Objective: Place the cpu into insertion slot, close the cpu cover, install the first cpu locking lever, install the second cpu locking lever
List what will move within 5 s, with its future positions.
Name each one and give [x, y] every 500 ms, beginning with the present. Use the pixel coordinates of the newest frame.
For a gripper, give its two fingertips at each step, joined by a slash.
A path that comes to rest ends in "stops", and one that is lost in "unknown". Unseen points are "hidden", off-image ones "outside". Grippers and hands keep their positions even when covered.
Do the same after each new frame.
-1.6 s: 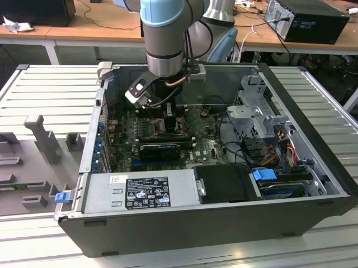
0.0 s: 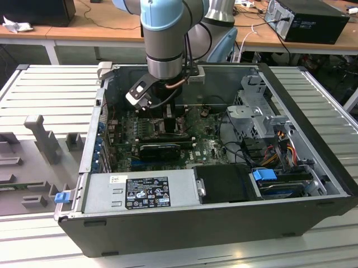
gripper: [170, 135]/[168, 122] [170, 135]/[169, 122] [170, 133]/[169, 120] [170, 129]/[169, 121] [170, 123]/[170, 123] [170, 121]/[170, 121] [172, 121]/[172, 121] [172, 120]/[172, 120] [173, 118]/[173, 118] [173, 117]/[173, 117] [173, 113]/[173, 113]

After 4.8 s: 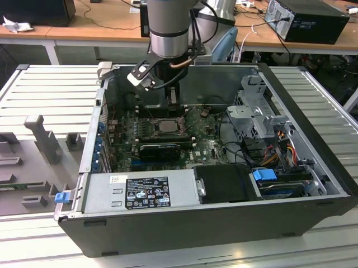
gripper: [173, 116]/[173, 116] [173, 110]/[173, 110] [174, 108]/[174, 108] [176, 108]/[176, 107] [177, 105]/[177, 105] [178, 103]/[178, 103] [179, 100]/[179, 100] [184, 99]/[184, 99] [188, 100]/[188, 100] stops

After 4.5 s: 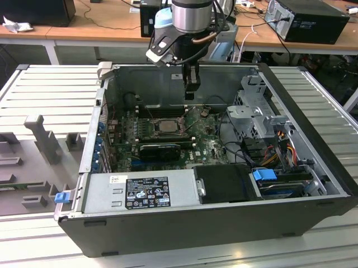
gripper: [189, 100]/[189, 100] [189, 101]/[189, 101] [191, 101]/[191, 101] [197, 101]/[197, 101] [202, 105]/[202, 105] [204, 110]/[204, 110] [205, 114]/[205, 114] [201, 116]/[201, 115] [199, 116]/[199, 116] [198, 116]/[198, 116] [196, 116]/[196, 116]

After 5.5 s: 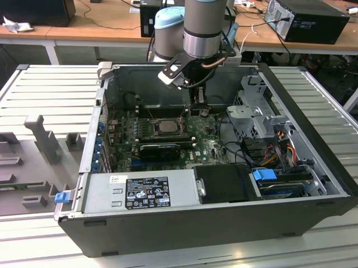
metal CPU socket cover: [185, 116] [182, 116] [175, 121] [169, 126] stops
gripper: [194, 116]/[194, 116] [189, 116]/[189, 116] [185, 117]/[185, 116] [180, 120]/[180, 119] [175, 122]/[175, 122] [171, 122]/[171, 122] [169, 122]/[169, 122] [167, 122]/[167, 122] [166, 121]/[166, 120] [166, 117]/[166, 117] [166, 114]/[166, 114]

